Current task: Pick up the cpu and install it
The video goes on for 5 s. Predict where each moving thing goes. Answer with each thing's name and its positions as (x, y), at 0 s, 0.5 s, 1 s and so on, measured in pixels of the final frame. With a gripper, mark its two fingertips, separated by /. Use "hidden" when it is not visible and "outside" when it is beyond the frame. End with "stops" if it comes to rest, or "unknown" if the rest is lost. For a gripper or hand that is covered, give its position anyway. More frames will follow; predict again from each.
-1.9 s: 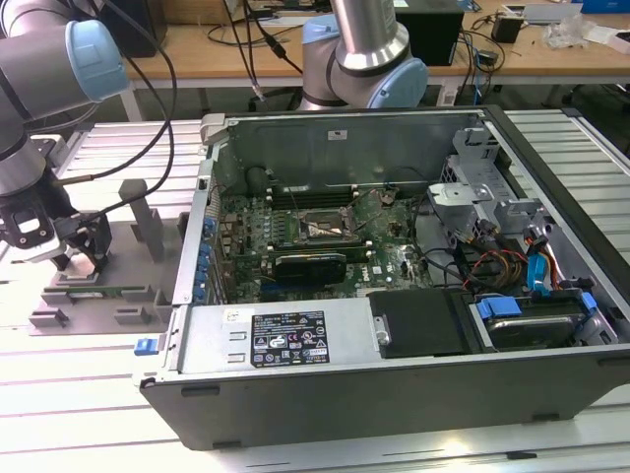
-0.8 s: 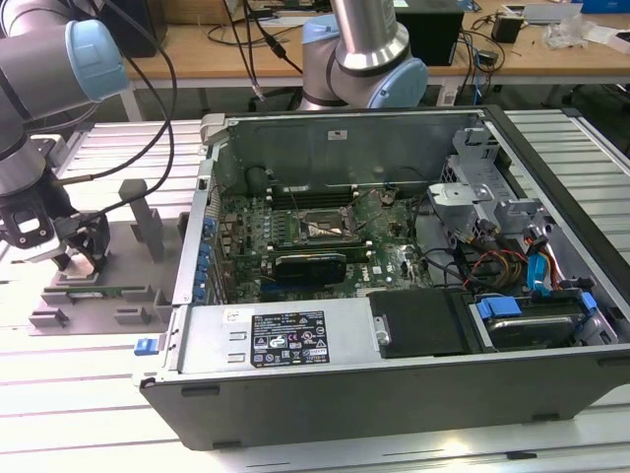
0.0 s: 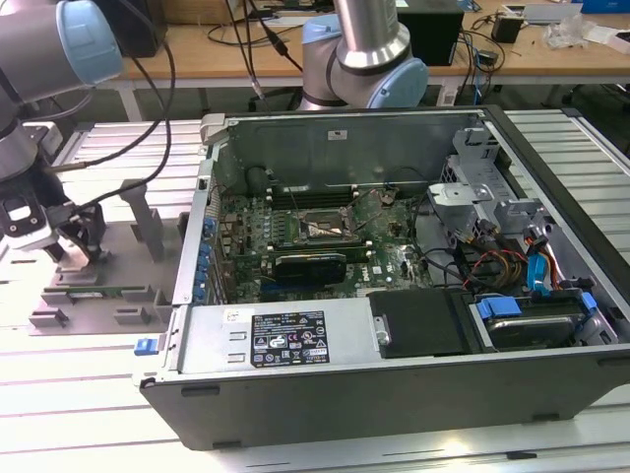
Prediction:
square silver CPU chip: (75, 259) (72, 255) (69, 251) (65, 245) (61, 239) (57, 234) (54, 232) (52, 229) (49, 225) (48, 222) (46, 219)
gripper: (92, 256)/(61, 256) (90, 252)/(58, 252) (87, 247)/(55, 248) (84, 242)/(51, 242) (80, 236)/(47, 236) (76, 230)/(43, 230) (75, 227)/(41, 227) (72, 223)/(38, 223) (71, 221)/(36, 221) (69, 218)/(35, 218) (67, 215)/(32, 215)

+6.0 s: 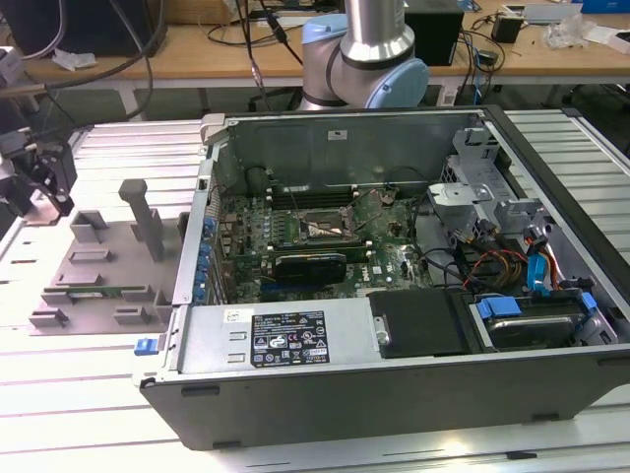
square silver CPU chip: (42, 213) (38, 207) (33, 202) (30, 197) (27, 193) (23, 187) (18, 181) (14, 175) (11, 168) (8, 162) (4, 155)
gripper: (64, 209)/(28, 209) (60, 204)/(24, 204) (57, 198)/(20, 198) (55, 194)/(18, 194) (52, 189)/(15, 190) (49, 185)/(11, 185) (45, 177)/(7, 178) (41, 172)/(3, 172) (38, 165)/outside (34, 158)/outside (29, 151)/outside

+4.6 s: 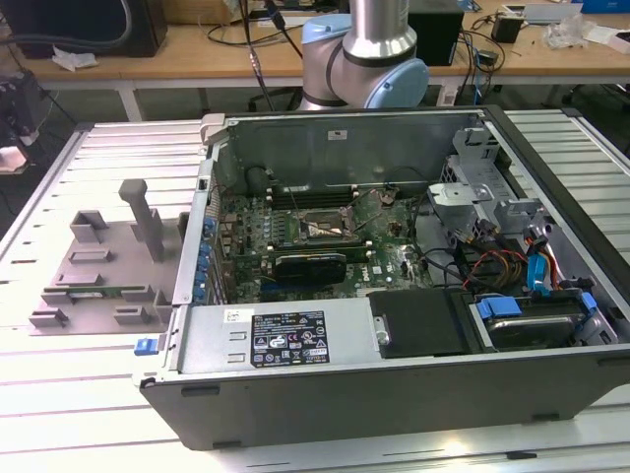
square silver CPU chip: (7, 161) (3, 154) (1, 148) (0, 142) (0, 139) (2, 139) (7, 139) (15, 139) (23, 139) (33, 139) (41, 139)
gripper: (33, 157)/outside (29, 150)/outside (25, 143)/outside (21, 137)/outside (20, 135)/outside (21, 135)/outside (32, 135)/outside (43, 135)/(1, 135) (53, 135)/(12, 135) (60, 134)/(18, 135) (66, 134)/(24, 134)

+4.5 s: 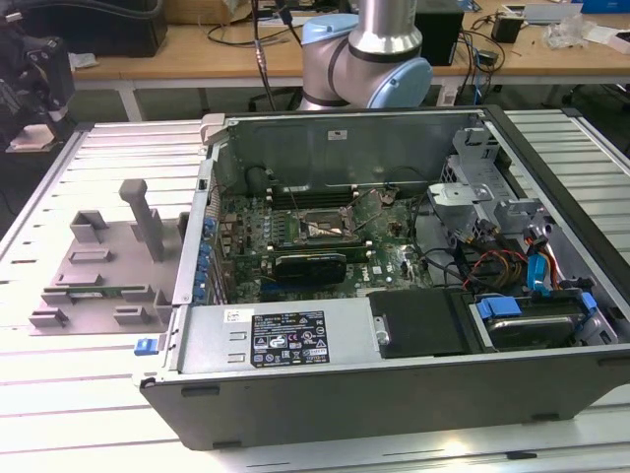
square silver CPU chip: (33, 139) (41, 139) (50, 138) (58, 138) (75, 137) (92, 137) (109, 136) (123, 135) (136, 134) (151, 133) (178, 132)
gripper: (60, 134)/(18, 135) (66, 134)/(24, 134) (74, 134)/(32, 134) (87, 134)/(45, 134) (102, 134)/(60, 134) (122, 133)/(81, 134) (136, 133)/(95, 133) (149, 133)/(107, 133) (165, 133)/(124, 133) (181, 132)/(141, 133) (205, 132)/(164, 132)

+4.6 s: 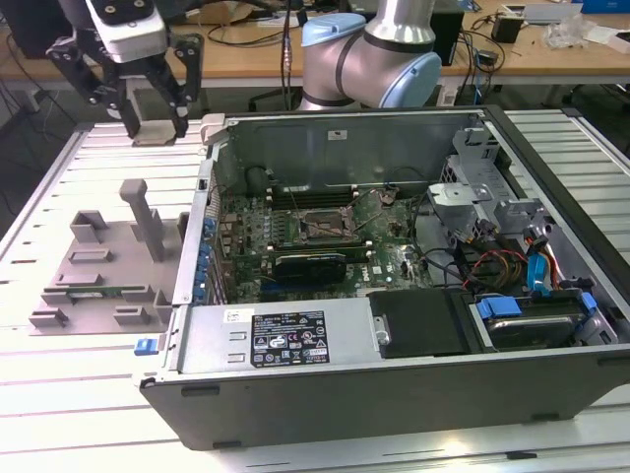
square silver CPU chip: (155, 133) (183, 132) (207, 131) (222, 130) (240, 130) (260, 133) (274, 141) (290, 149) (298, 153) (301, 158) (308, 161)
gripper: (185, 132)/(144, 133) (209, 132)/(168, 132) (232, 132)/(191, 132) (248, 131)/(208, 132) (263, 131)/(222, 131) (279, 134)/(239, 134) (293, 143)/(254, 143) (309, 150)/(271, 151) (318, 156)/(281, 156) (320, 159)/(285, 159) (328, 163)/(294, 164)

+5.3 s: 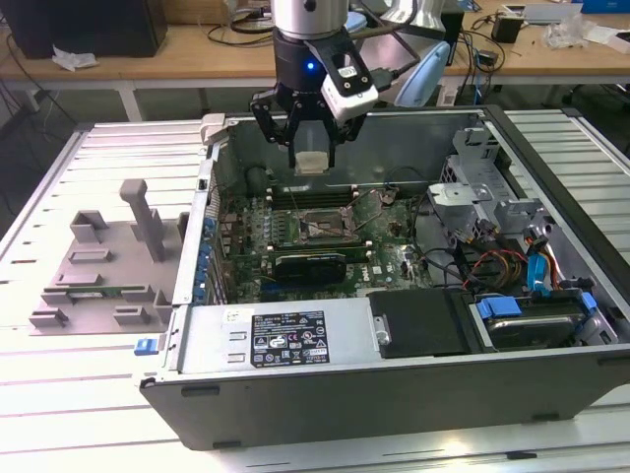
square silver CPU chip: (312, 164) (314, 168) (316, 173) (317, 179) (318, 185) stops
gripper: (330, 165)/(296, 165) (330, 169)/(298, 169) (333, 174)/(301, 174) (335, 180)/(304, 180) (334, 187)/(303, 187) stops

